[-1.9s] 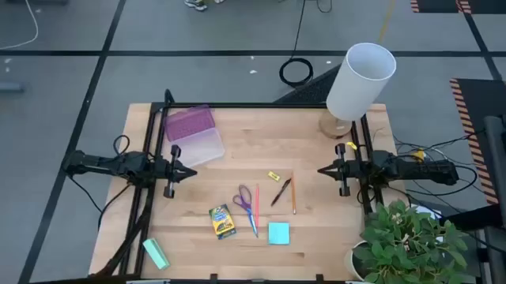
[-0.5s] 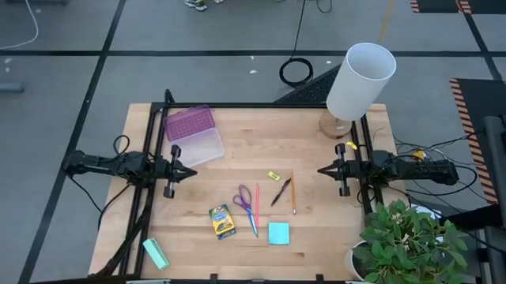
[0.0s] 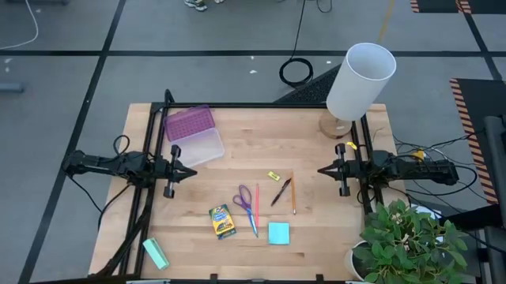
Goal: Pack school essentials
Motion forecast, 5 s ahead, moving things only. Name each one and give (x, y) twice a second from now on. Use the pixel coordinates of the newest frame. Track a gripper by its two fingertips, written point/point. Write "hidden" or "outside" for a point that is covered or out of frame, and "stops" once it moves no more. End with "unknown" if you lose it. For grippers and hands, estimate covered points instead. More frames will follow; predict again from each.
robot's left gripper: (197, 174)/(197, 175) (197, 174)/(197, 175) (197, 174)/(197, 175) (197, 174)/(197, 175) (197, 173)/(197, 175) (197, 173)/(197, 175) (197, 173)/(197, 175) (197, 173)/(197, 174) (189, 166)/(189, 166) (185, 152)/(185, 152) (203, 151)/(203, 151)
robot's right gripper: (317, 172)/(317, 172) (317, 172)/(317, 172) (317, 172)/(317, 172) (321, 162)/(321, 162) (315, 147)/(315, 147) (304, 140)/(304, 140) (292, 152)/(292, 152) stops

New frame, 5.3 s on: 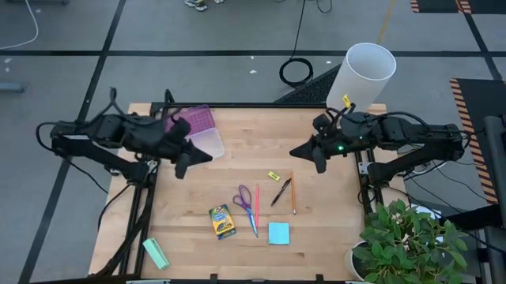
robot's left gripper: (213, 159)/(213, 159) (224, 173)/(224, 173) (224, 172)/(224, 172) (223, 166)/(223, 166) (223, 161)/(224, 162) (224, 157)/(224, 158) (224, 156)/(224, 157) (224, 156)/(224, 157) (224, 157)/(224, 158) (228, 162)/(229, 171) (254, 178)/(253, 196)
robot's right gripper: (290, 153)/(290, 153) (292, 174)/(292, 173) (295, 184)/(299, 183) (286, 193)/(293, 193) (290, 201)/(301, 200) (293, 204)/(301, 202) (297, 206)/(300, 205) (299, 202)/(300, 202) (298, 200)/(299, 200) (298, 197)/(298, 196) (305, 200)/(305, 200)

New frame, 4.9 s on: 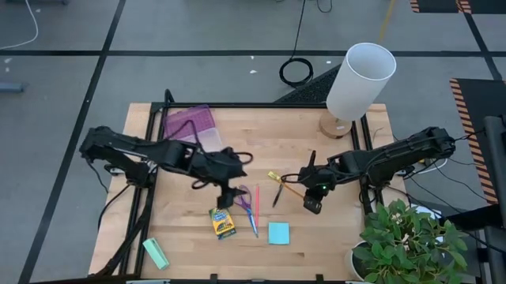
orange pencil: (296, 192) (291, 193) (289, 196) (287, 196) (285, 196) (285, 195) (285, 195) (285, 195) (262, 178) (225, 152) (196, 138)
robot's left gripper: (247, 175)/(248, 193) (270, 181)/(269, 199) (278, 179)/(277, 196) (277, 185)/(276, 194) (275, 191)/(274, 194) (276, 190)/(275, 194) (277, 191)/(276, 193) (275, 192)/(275, 194) (252, 177)/(252, 179) (215, 150)/(215, 151) (188, 141)/(189, 141)
robot's right gripper: (305, 200)/(305, 199) (306, 202)/(306, 201) (303, 202)/(303, 201) (300, 202)/(300, 201) (298, 201)/(298, 200) (298, 201)/(298, 200) (298, 201)/(298, 200) (298, 204)/(298, 197) (303, 194)/(304, 179) (306, 177)/(307, 162) (303, 162)/(306, 150)

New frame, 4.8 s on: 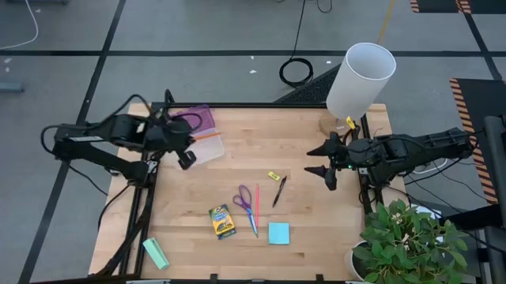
orange pencil: (199, 138) (191, 140) (188, 143) (196, 139) (198, 140) (199, 140) (199, 139) (203, 145) (208, 150) stops
robot's left gripper: (195, 139)/(195, 141) (185, 142)/(186, 143) (187, 141)/(188, 142) (196, 141)/(197, 142) (199, 141)/(200, 142) (199, 140)/(200, 141) (198, 139)/(199, 140) (196, 139)/(198, 142) (196, 143)/(200, 146) (208, 154)/(211, 157) (219, 164)/(222, 168)
robot's right gripper: (305, 168)/(307, 154) (303, 157)/(306, 147) (301, 154)/(305, 145) (301, 148)/(306, 139) (301, 143)/(306, 134) (301, 143)/(306, 134) (301, 143)/(306, 134) (301, 143)/(306, 134) (301, 143)/(306, 134) (300, 146)/(305, 139) (305, 162)/(308, 155)

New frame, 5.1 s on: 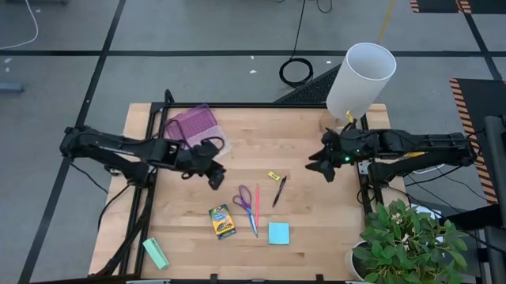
robot's left gripper: (224, 167)/(227, 171) (246, 177)/(250, 180) (262, 190)/(267, 193) (261, 195)/(271, 200) (259, 193)/(267, 197) (255, 188)/(262, 190) (256, 190)/(263, 192) (258, 195)/(264, 197) (261, 197)/(262, 197) (265, 196)/(266, 196) (269, 191)/(270, 191)
robot's right gripper: (306, 167)/(309, 159) (314, 180)/(315, 171) (327, 180)/(327, 171) stops

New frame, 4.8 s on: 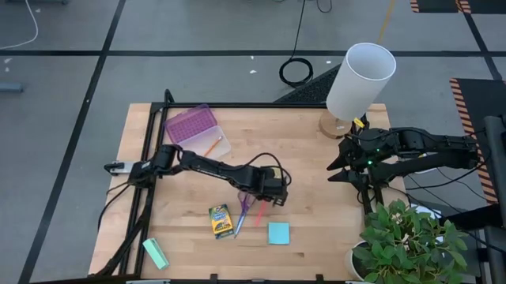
pink pencil: (263, 206) (256, 194) (249, 182) (242, 168) (235, 153) (228, 139) (209, 143) (200, 147) (200, 146) (202, 146) (206, 147)
robot's left gripper: (268, 193)/(270, 194) (267, 184)/(268, 185) (262, 172)/(263, 172) (248, 160)/(249, 161) (245, 143)/(246, 144) (240, 130)/(241, 131) (216, 135)/(217, 136) (207, 140)/(208, 141) (209, 139)/(210, 139) stops
robot's right gripper: (328, 180)/(327, 170) (328, 179)/(327, 170) (328, 179)/(327, 170) (327, 177)/(327, 168) (325, 172)/(326, 163) (324, 169)/(326, 160) (322, 165)/(324, 156) (319, 163)/(322, 156) (311, 154)/(315, 148) (298, 154)/(302, 148) (295, 155)/(299, 148)

